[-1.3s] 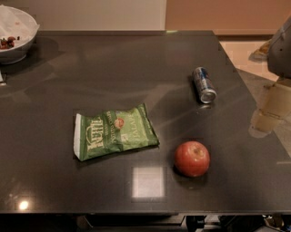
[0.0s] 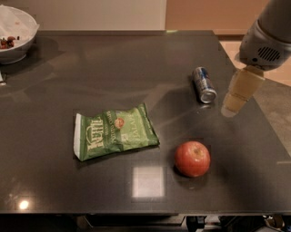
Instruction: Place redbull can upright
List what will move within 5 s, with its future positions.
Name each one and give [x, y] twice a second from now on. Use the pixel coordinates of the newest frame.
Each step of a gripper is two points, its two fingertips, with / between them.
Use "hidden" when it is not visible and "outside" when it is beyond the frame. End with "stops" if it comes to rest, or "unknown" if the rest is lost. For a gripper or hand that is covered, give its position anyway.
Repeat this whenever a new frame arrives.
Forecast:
blue and silver Red Bull can: [204, 85] [204, 85] [204, 85] [204, 85] [204, 85] [204, 85] [204, 85] [209, 85] [209, 83] [205, 78] [200, 74]
robot gripper with tan fingers: [227, 113]/[238, 58] [212, 102]/[236, 58] [202, 92]/[236, 60] [195, 83]/[237, 64] [192, 81]/[233, 68] [191, 81]/[226, 72] [190, 82]/[220, 76] [194, 81]/[214, 75] [192, 77]/[210, 72] [188, 71]/[203, 65] [183, 66]/[196, 60]

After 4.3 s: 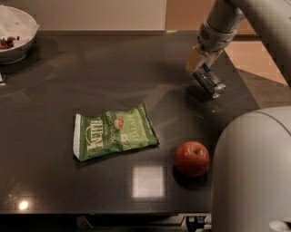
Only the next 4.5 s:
blue and silver Red Bull can: [206, 79] [201, 75] [198, 74] [195, 74] [193, 75] [193, 77] [194, 78] [192, 79] [193, 81] [195, 83]
robot gripper with tan fingers: [189, 72]/[206, 67] [184, 68]/[198, 62] [182, 67]/[194, 58] [180, 68]/[191, 55] [181, 70]/[191, 54] [183, 72]/[195, 56] [185, 74]/[198, 58] [184, 74]/[198, 59] [185, 74]/[199, 60] [186, 83]/[207, 58]

